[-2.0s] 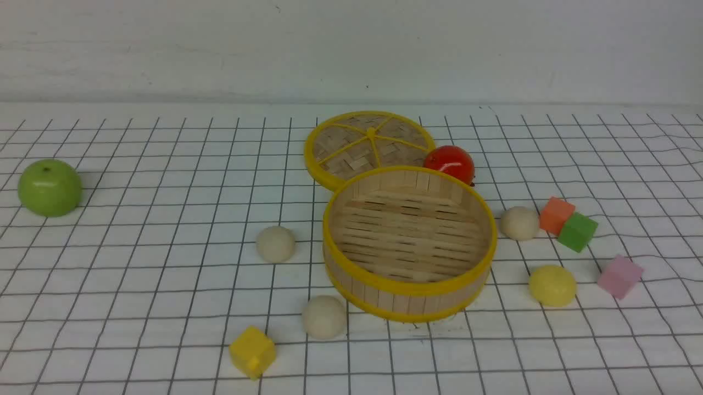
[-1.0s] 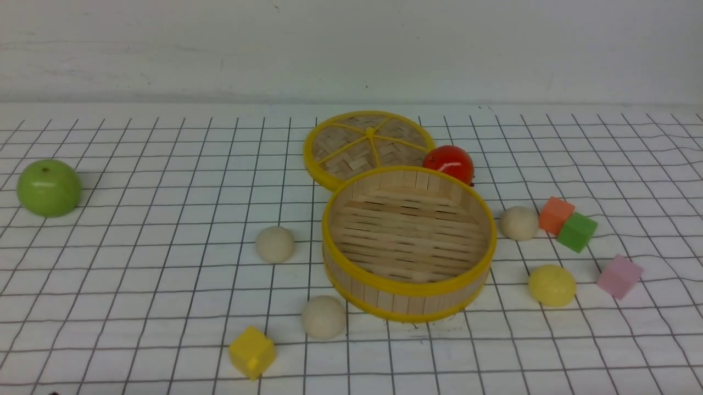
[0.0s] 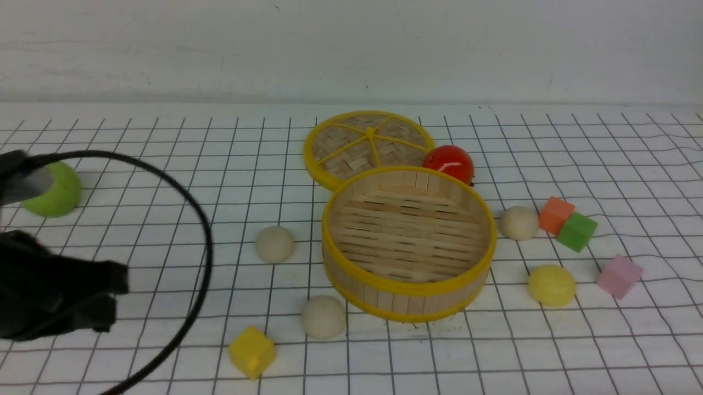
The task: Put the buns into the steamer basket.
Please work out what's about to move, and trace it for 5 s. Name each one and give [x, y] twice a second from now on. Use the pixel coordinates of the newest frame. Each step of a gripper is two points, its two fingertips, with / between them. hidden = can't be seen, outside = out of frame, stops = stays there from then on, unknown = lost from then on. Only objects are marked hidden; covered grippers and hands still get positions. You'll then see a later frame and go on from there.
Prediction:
white bun: [324, 317] [324, 317] [324, 317] [335, 304] [362, 272] [389, 240] [387, 260] stops
robot's left gripper: [96, 315]/[96, 315] [315, 307]/[315, 307] [329, 292]/[344, 297] [322, 292]/[344, 302] [328, 304]/[328, 304] [392, 219]/[392, 219] [386, 234]/[408, 242] [267, 202]/[280, 205] [268, 226]/[289, 233] [274, 212]/[295, 219] [276, 227]/[296, 233]

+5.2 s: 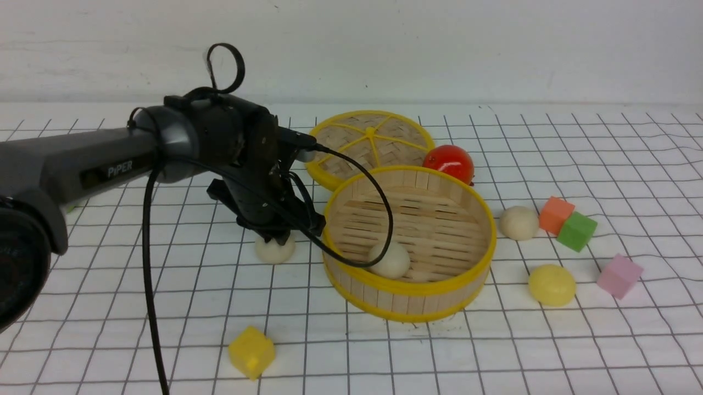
white bun: [275, 244] [271, 229] [353, 205] [364, 218] stops
robot's left gripper: [279, 228]/[293, 233] [277, 218]/[277, 218] [367, 188]/[369, 188] [355, 181]/[393, 191] [289, 142]/[289, 142] [126, 307]/[126, 307] [121, 373]/[121, 373] [123, 377]/[123, 377] [123, 377]/[123, 377] [124, 381]/[125, 382] [124, 383]/[127, 383]
robot's right gripper: outside outside outside outside outside outside outside [644, 317]/[646, 317] [557, 274]/[574, 272] [538, 271]/[558, 270] [543, 277]/[550, 277]

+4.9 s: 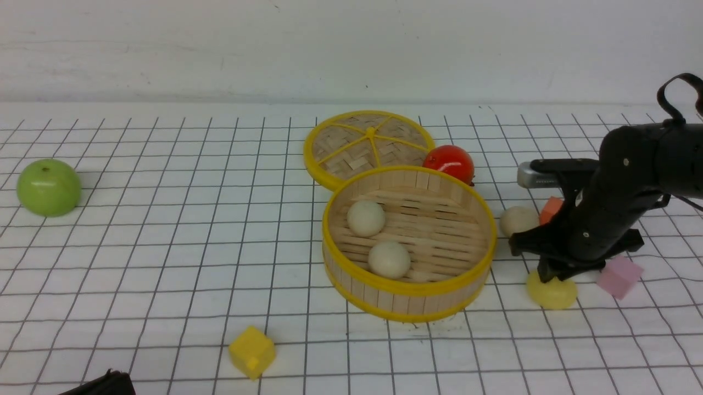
yellow bun: [551, 287] [515, 236] [447, 248] stops
white bun: [520, 223] hidden [520, 223] [520, 223] [520, 223] [521, 223] [520, 223] [521, 223] [520, 214] [492, 185] [421, 201]
robot's right gripper: [538, 279]/[553, 278] [524, 227]/[526, 227] [441, 237]/[447, 236] [438, 194]/[473, 187] [510, 197]/[529, 197] [503, 210]/[522, 209] [509, 198]/[529, 197] [515, 215]/[534, 214] [522, 216]/[526, 215] [491, 166]/[492, 166] [416, 195]/[427, 193]

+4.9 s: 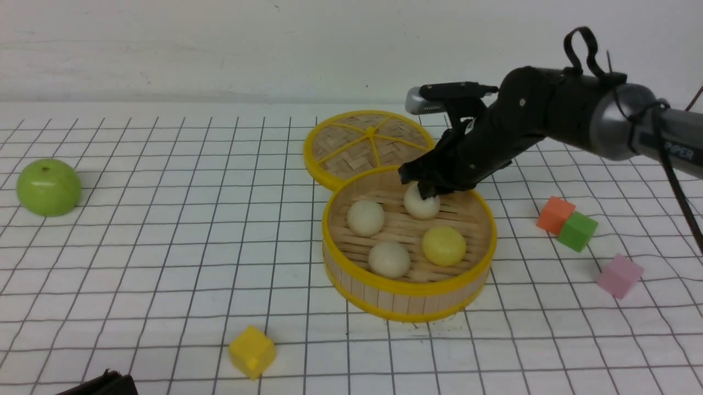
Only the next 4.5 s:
robot's left gripper: [122, 383]/[131, 386] [121, 382]/[131, 386] [120, 382]/[132, 387] [120, 382]/[132, 387] [120, 383]/[133, 387] [120, 383]/[134, 388] [119, 383]/[134, 389] [47, 360]/[57, 361] outside outside
robot's right gripper: [422, 191]/[427, 190] [424, 175]/[453, 169] [601, 199]/[601, 199] [678, 306]/[679, 306] outside outside stops

